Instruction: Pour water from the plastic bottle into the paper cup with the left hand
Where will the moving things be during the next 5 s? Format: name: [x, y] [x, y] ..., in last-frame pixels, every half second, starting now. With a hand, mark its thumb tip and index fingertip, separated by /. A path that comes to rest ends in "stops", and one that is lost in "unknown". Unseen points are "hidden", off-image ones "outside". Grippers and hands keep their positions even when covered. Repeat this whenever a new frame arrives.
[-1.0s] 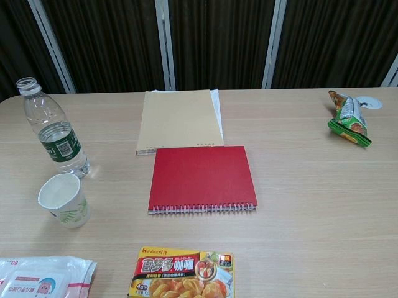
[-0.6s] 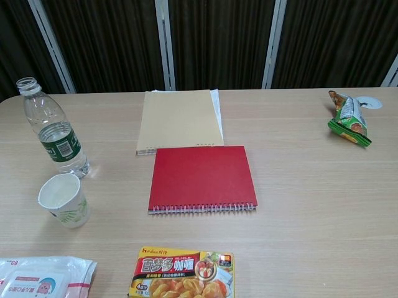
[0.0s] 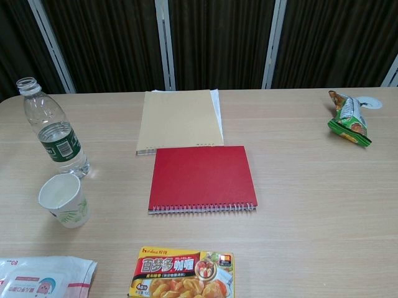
clear plastic water bottle with green label: [55, 132] [55, 132] [55, 132] [58, 131] [62, 127] [57, 115] [25, 112] [12, 137] [25, 151] [32, 154] [24, 154]
left robot hand: outside [39, 155]/[34, 110] [70, 150]/[65, 107] [80, 143]/[79, 112] [84, 134]/[88, 120] [76, 123]/[81, 114] [42, 130]/[49, 115] [22, 160]/[33, 140] [32, 169]/[49, 137] [32, 171]/[55, 139] [19, 170]/[48, 137]

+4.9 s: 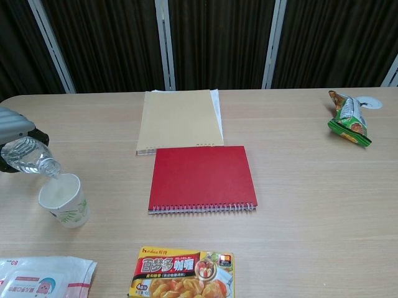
clear plastic water bottle with green label: [25, 154] [22, 152] [20, 147] [19, 137] [38, 103] [68, 104] [79, 118] [83, 129] [81, 132] [76, 139] [74, 141]
left robot hand: [20, 170]/[48, 137] [17, 168]/[48, 135] [18, 164]/[47, 131] [32, 155]/[45, 132] [58, 115]/[65, 104] [89, 111]/[93, 104] [100, 124]/[102, 116] [103, 134]/[105, 121] [102, 139]/[106, 117] [94, 142]/[101, 115] [73, 143]/[83, 104]

